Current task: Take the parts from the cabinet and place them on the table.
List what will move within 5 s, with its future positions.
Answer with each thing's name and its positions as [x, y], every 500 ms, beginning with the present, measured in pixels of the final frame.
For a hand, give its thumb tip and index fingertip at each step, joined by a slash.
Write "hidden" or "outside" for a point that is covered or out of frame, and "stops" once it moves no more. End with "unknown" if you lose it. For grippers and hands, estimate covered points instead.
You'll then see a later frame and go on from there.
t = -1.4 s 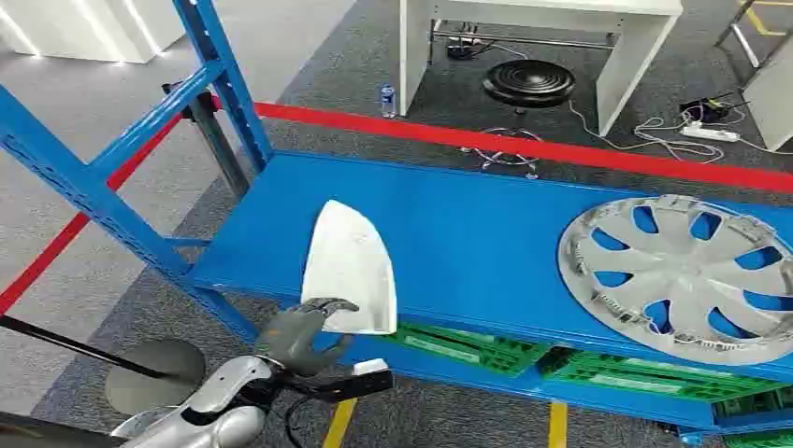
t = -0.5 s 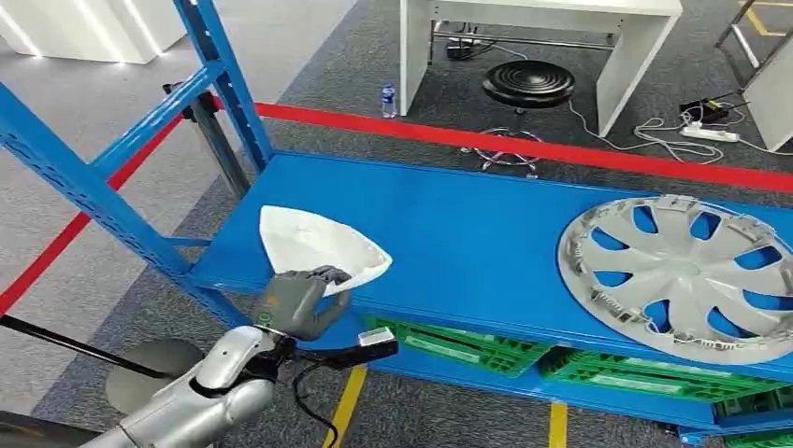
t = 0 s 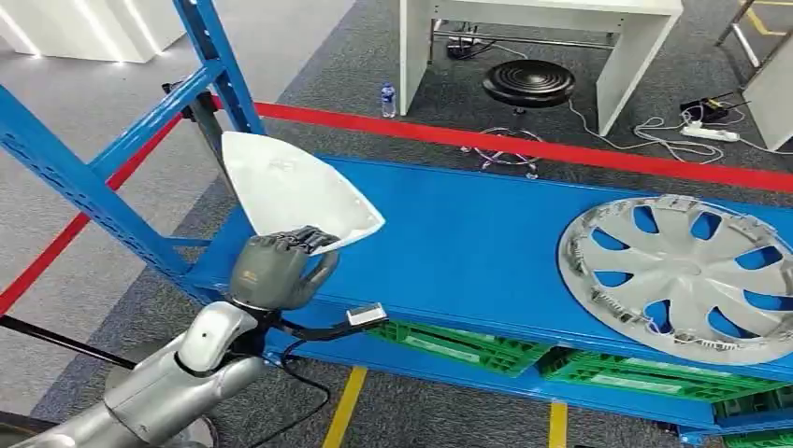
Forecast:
white curved plastic cover: [295, 196] [309, 192] [324, 189] [330, 186] [325, 185] [321, 185] [320, 189] [310, 188] [306, 201] [290, 214] [262, 219]
left robot hand: [333, 250]/[339, 239] [343, 255]/[350, 244] [353, 259]/[361, 249] [358, 261]/[367, 252] [355, 259]/[364, 250] [352, 259]/[361, 250] [348, 261]/[357, 254] [339, 260]/[349, 251] [336, 271]/[345, 261] [320, 283]/[328, 273] [296, 289]/[303, 278]

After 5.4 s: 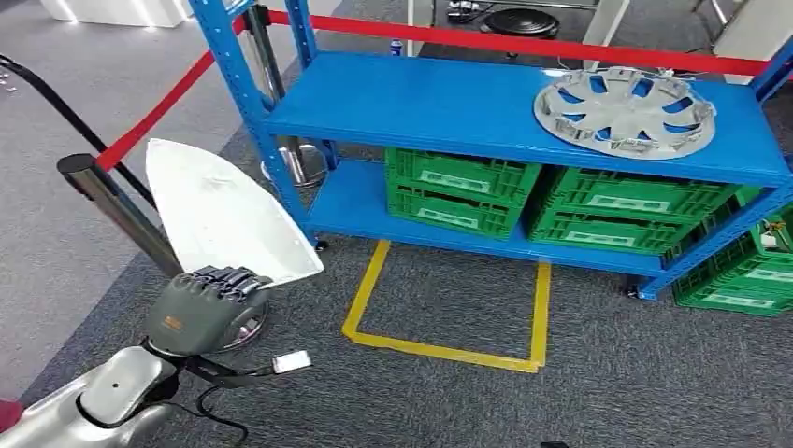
left robot hand: [264, 291]/[273, 280] [256, 288]/[264, 277] [259, 289]/[265, 279] [259, 292]/[266, 281] [254, 294]/[261, 283] [262, 297]/[269, 285] [266, 297]/[272, 286] [265, 297]/[271, 286] [262, 297]/[268, 285] [254, 288]/[259, 276] [257, 281]/[260, 268]

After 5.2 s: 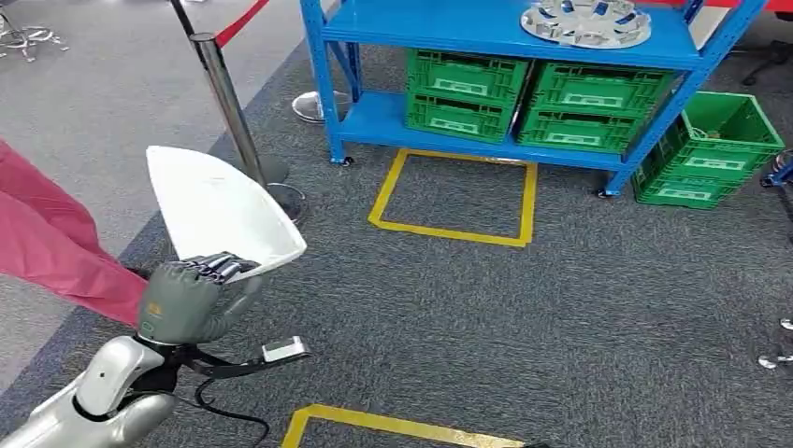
white curved plastic cover: [218, 212] [219, 210] [221, 215] [216, 215] [212, 215] [211, 214] [211, 215] [208, 216] [206, 216] stops

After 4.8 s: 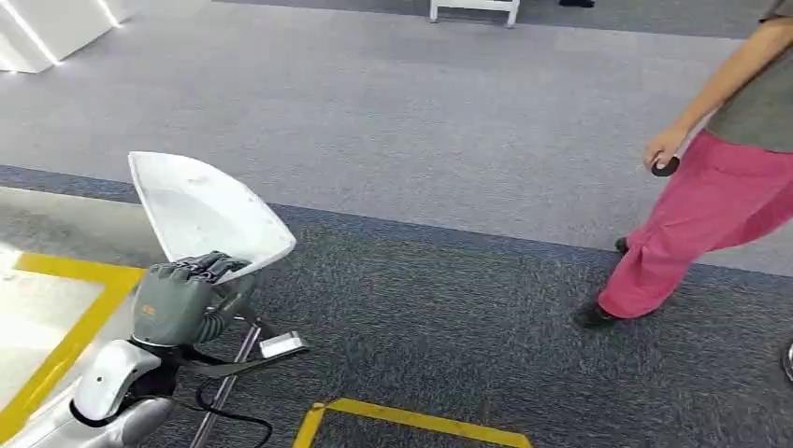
white curved plastic cover: [204, 215] [198, 213] [204, 213] [202, 215] [205, 211] [200, 213] [199, 213] [199, 213] [201, 213] [220, 202] [228, 202]
left robot hand: [249, 276]/[252, 262] [242, 276]/[244, 262] [247, 276]/[250, 261] [244, 275]/[248, 261] [249, 272]/[253, 258] [244, 272]/[248, 258] [243, 273]/[247, 259] [244, 274]/[247, 260] [244, 273]/[248, 259] [257, 264]/[263, 251] [263, 260]/[270, 248]

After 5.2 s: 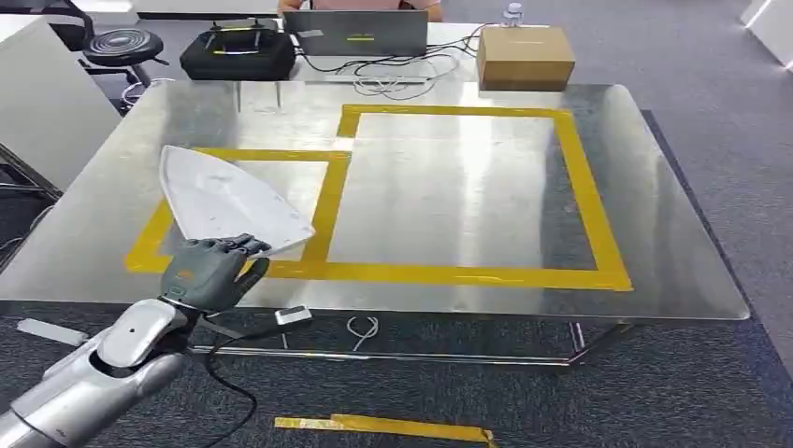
white curved plastic cover: [228, 205] [217, 229] [208, 236] [221, 229] [246, 222] [272, 232] [270, 235] [262, 238] stops
left robot hand: [263, 260]/[270, 248] [253, 274]/[259, 261] [242, 276]/[250, 265] [251, 274]/[260, 262] [272, 275]/[281, 262] [291, 293]/[299, 246] [308, 299]/[299, 237] [277, 264]/[251, 195] [254, 244]/[218, 171] [249, 242]/[211, 167] [212, 250]/[166, 173]

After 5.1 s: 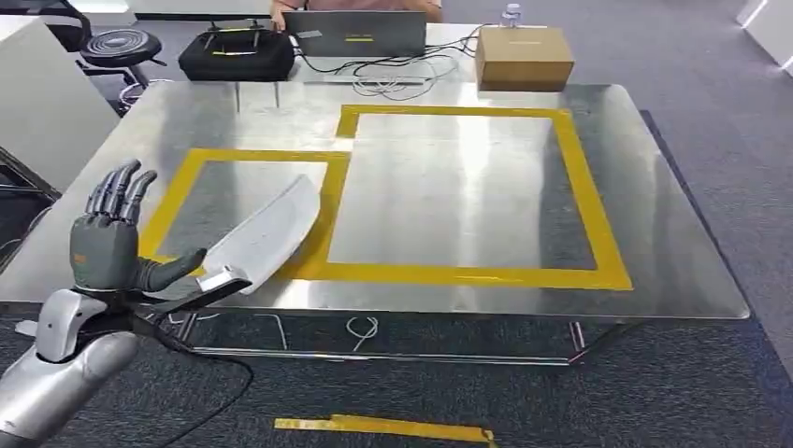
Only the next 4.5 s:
white curved plastic cover: [263, 236] [274, 240] [272, 242] [281, 244] [271, 246] [290, 243] [281, 234] [274, 215] [291, 190] [292, 173]
left robot hand: [203, 252]/[155, 174] [224, 260]/[182, 186] [230, 262]/[189, 187] [233, 264]/[192, 188] [232, 271]/[192, 198] [229, 270]/[190, 196] [232, 269]/[197, 198] stops

